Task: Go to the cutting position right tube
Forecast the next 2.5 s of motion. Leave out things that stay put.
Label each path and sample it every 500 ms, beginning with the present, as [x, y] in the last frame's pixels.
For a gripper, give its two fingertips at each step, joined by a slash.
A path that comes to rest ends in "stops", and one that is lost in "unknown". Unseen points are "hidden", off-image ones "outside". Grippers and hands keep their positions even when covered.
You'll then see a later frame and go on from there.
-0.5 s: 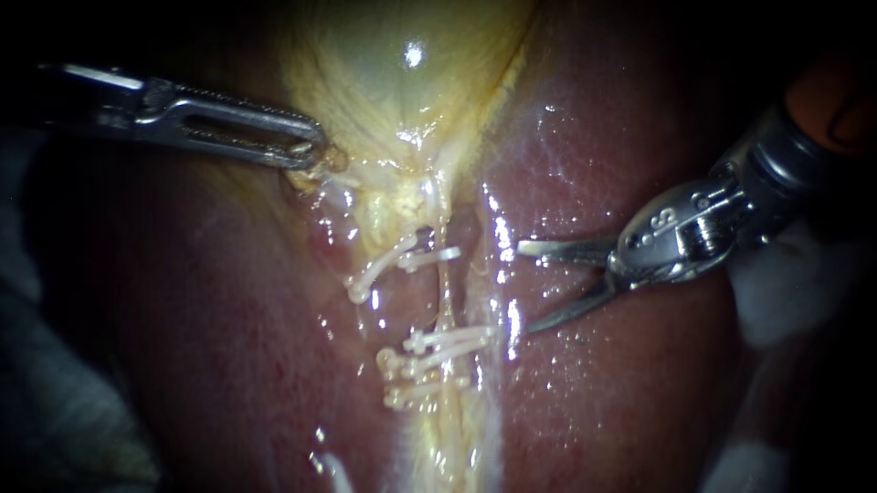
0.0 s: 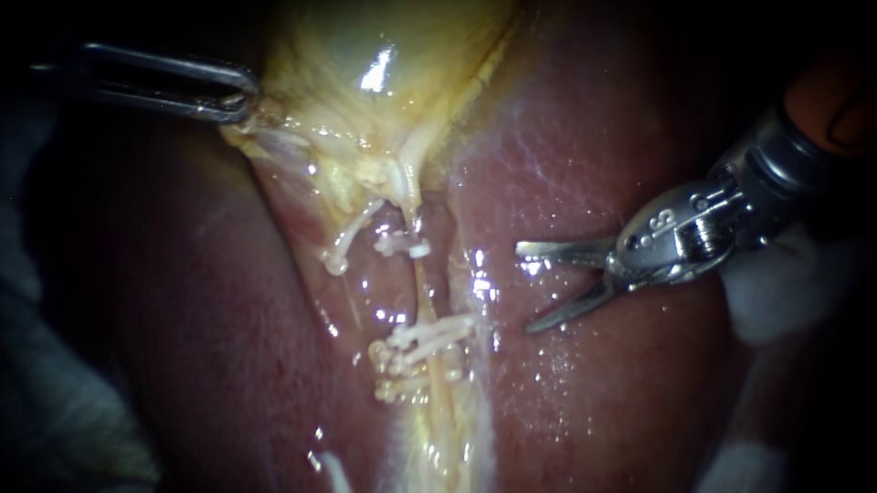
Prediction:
right gripper: [517, 249]/[526, 330] [455, 255]/[460, 330] [428, 264]/[422, 325] [379, 270]/[374, 326] [342, 273]/[344, 328] [329, 281]/[336, 340]

